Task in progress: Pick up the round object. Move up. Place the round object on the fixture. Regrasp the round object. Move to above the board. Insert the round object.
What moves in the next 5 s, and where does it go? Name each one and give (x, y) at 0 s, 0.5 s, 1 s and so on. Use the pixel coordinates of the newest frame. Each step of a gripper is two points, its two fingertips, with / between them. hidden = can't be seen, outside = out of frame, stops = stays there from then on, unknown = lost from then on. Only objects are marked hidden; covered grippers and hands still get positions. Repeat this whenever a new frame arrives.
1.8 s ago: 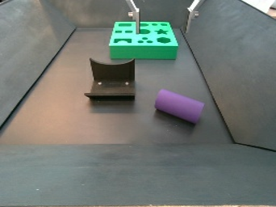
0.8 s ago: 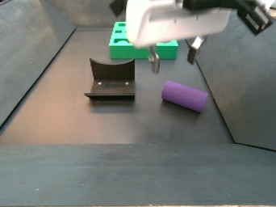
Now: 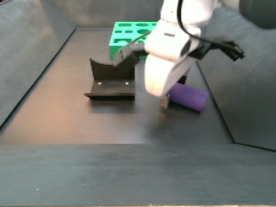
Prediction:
purple cylinder: (185, 96) (184, 97) (184, 97) (184, 95) (188, 81) (192, 67) (198, 41) (196, 19) (171, 10) (141, 9) (120, 16)
gripper: (165, 104)/(179, 87) (168, 103)/(174, 95) (168, 102)/(174, 94) (168, 101)/(173, 93) (170, 88)/(176, 80) (171, 75)/(178, 68) (176, 51)/(183, 44) (170, 29)/(179, 24) (145, 16)/(161, 15) (125, 12)/(144, 13) (112, 18)/(129, 19)

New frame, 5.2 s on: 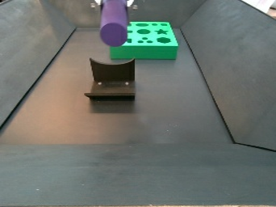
purple cylinder: (114, 20) (110, 23) (111, 35) (113, 62) (111, 72) stops
gripper: (106, 20)/(123, 21) (102, 19)/(119, 19) (103, 27)/(119, 27) (104, 56)/(119, 55) (104, 65)/(118, 64) (96, 65)/(126, 64) (91, 46)/(124, 45) (88, 23)/(124, 21) (91, 5)/(126, 2) (90, 8)/(126, 4) (90, 10)/(126, 6)

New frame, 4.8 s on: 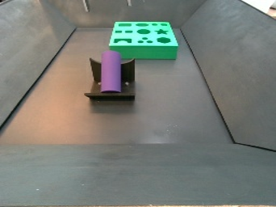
purple cylinder: (111, 72) (111, 72) (111, 72) (111, 72) (111, 72) (111, 72) (111, 72) (111, 72) (107, 59) (102, 43) (99, 34)
gripper: (90, 9)/(126, 5) (90, 9)/(127, 5) (90, 7)/(128, 6) (90, 5)/(129, 4) (92, 16)/(130, 14) (97, 45)/(131, 42) (99, 64)/(131, 61) (99, 71)/(129, 68) (106, 68)/(120, 66) (97, 46)/(112, 45) (91, 21)/(108, 20)

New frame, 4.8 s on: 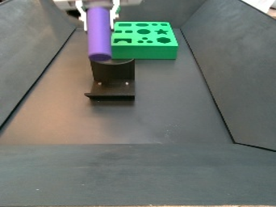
purple cylinder: (99, 34) hidden hidden hidden hidden hidden hidden (150, 2) (148, 5) (147, 9) (146, 15)
gripper: (93, 31)/(109, 30) (88, 3)/(106, 1) outside outside outside outside outside outside outside (142, 2)/(152, 2) (141, 10)/(151, 10)

